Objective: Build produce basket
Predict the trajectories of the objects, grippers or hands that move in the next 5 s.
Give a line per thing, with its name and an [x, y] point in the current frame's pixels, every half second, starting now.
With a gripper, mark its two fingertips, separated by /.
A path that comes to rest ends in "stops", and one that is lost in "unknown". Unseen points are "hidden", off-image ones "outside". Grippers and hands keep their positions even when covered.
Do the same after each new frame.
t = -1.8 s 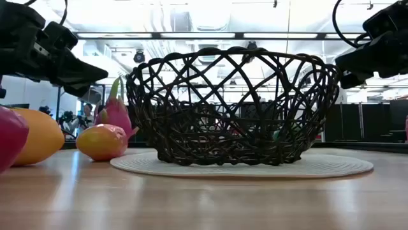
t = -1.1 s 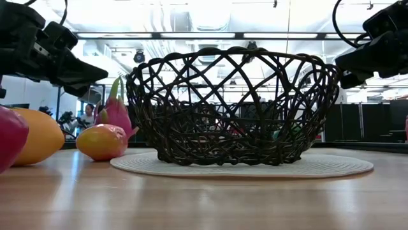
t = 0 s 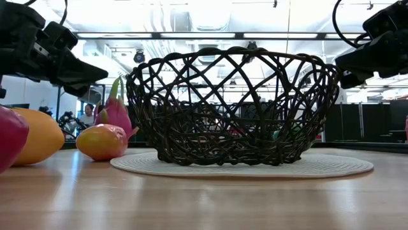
pink dragon fruit: [115, 120] [115, 120] [115, 120] [115, 120] [115, 120] [115, 120] [133, 96] [181, 63] [229, 85] [237, 100] [212, 111]
robot's left gripper: [104, 82]/[104, 82] [104, 82]/[104, 82] [110, 31]/[110, 31] [127, 35]/[128, 33] [120, 67]/[132, 67] [116, 83]/[130, 84] [132, 69]/[133, 69] outside [233, 39]/[233, 39] [242, 61]/[247, 58] [216, 4]/outside

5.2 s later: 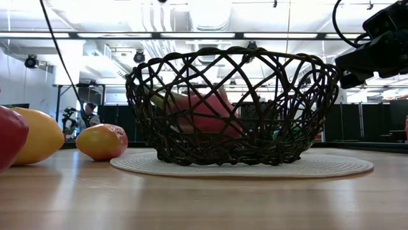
pink dragon fruit: [200, 116] [200, 116] [200, 116] [200, 116] [200, 116] [200, 116] [198, 116] [196, 116] [196, 116] [193, 117] [188, 118]
green avocado: [293, 136] [293, 136] [293, 136] [293, 136] [293, 136] [293, 136] [299, 112] [298, 78] [265, 65] [251, 109] [252, 120]
dark woven basket: [233, 106] [233, 106] [233, 106] [233, 106] [233, 106] [233, 106] [231, 106] [229, 105] [228, 105] [223, 103] [217, 105]
round white placemat: [242, 164] [242, 164] [242, 164] [242, 164] [242, 164] [242, 164] [241, 164] [241, 164] [239, 164] [231, 164] [226, 164]
robot's left gripper: outside outside [135, 1]/outside [142, 4]/outside stops
robot's right gripper: [339, 69]/[339, 69] [339, 69]/[339, 69] [330, 50]/[330, 50] [318, 67]/[318, 68] [302, 108]/[301, 109] [292, 123]/[286, 121] [287, 137]/[283, 133] [285, 78]/[291, 76] [249, 56]/[255, 70] [233, 102]/[242, 108] [226, 85]/[237, 88]

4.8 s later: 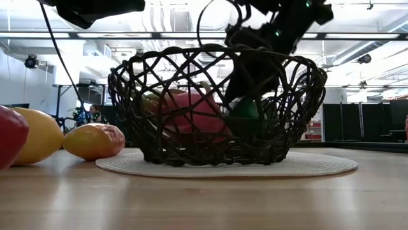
green avocado: [250, 118] [256, 124] [257, 125] [257, 126] [258, 126] [258, 126] [258, 126] [251, 127] [248, 129] stops
red bell pepper: [407, 129] [407, 129] [407, 129] [407, 129] [402, 110] [392, 79] [292, 50] [264, 102] [262, 119] stops
robot's right gripper: [227, 94]/[236, 99] [236, 49]/[243, 53] [397, 36]/[382, 50] outside outside outside [285, 7]/[285, 8] [262, 81]/[261, 82] [256, 87]/[256, 87] [256, 60]/[256, 63] outside

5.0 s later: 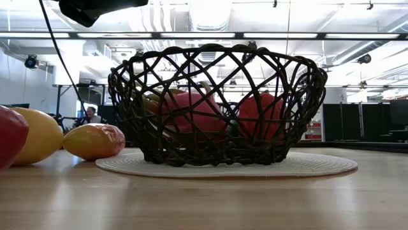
pink peach with green leaf: hidden hidden hidden hidden hidden hidden [223, 91] [205, 112] [194, 119] stops
robot's left gripper: outside outside outside outside [148, 1]/outside outside outside outside outside outside outside
robot's right gripper: outside outside outside outside outside [230, 15]/[225, 44] [226, 71]/[222, 94] [218, 59]/[216, 81] outside outside outside

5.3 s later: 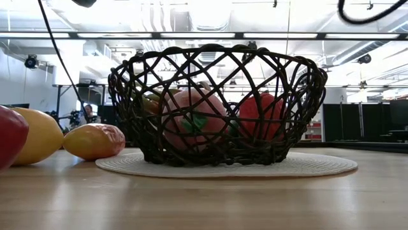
pink dragon fruit: [188, 118] [188, 118] [188, 118] [188, 118] [187, 117] [179, 116] [179, 115] [176, 114] stops
red bell pepper: [262, 119] [262, 119] [262, 119] [262, 119] [263, 119] [267, 120] [272, 121] [269, 125] [262, 128] stops
pink peach with green leaf: [194, 119] [194, 119] [194, 119] [194, 119] [195, 119] [199, 119] [216, 119] [213, 119] [207, 118] stops
round orange: hidden hidden hidden [328, 31] [232, 75] [231, 83] [242, 74] [260, 91] [264, 115] [266, 124] [266, 125]
dark woven basket: [217, 105] [217, 105] [217, 105] [217, 105] [218, 105] [222, 105] [229, 105] stops
round white placemat: [226, 164] [226, 164] [226, 164] [226, 164] [227, 164] [231, 165] [237, 165] stops
robot's right gripper: outside outside outside [298, 7]/[281, 21] [235, 68]/[231, 79] [236, 76]/[231, 88] [241, 55]/[234, 70] [266, 78]/[252, 89] [274, 113]/[251, 116] [270, 78]/[249, 86] outside/[293, 12]

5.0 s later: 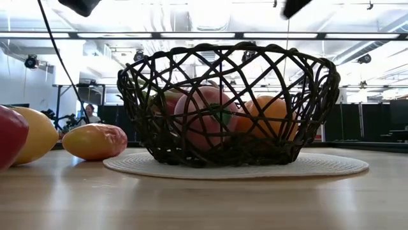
yellow-orange pear: hidden hidden hidden hidden hidden [319, 11] [259, 61] [220, 96] [214, 107] stops
robot's right gripper: outside/[293, 12] outside outside outside outside outside [225, 75]/[222, 71] [214, 90]/[214, 87] [212, 48]/[212, 51] outside outside/[348, 15]

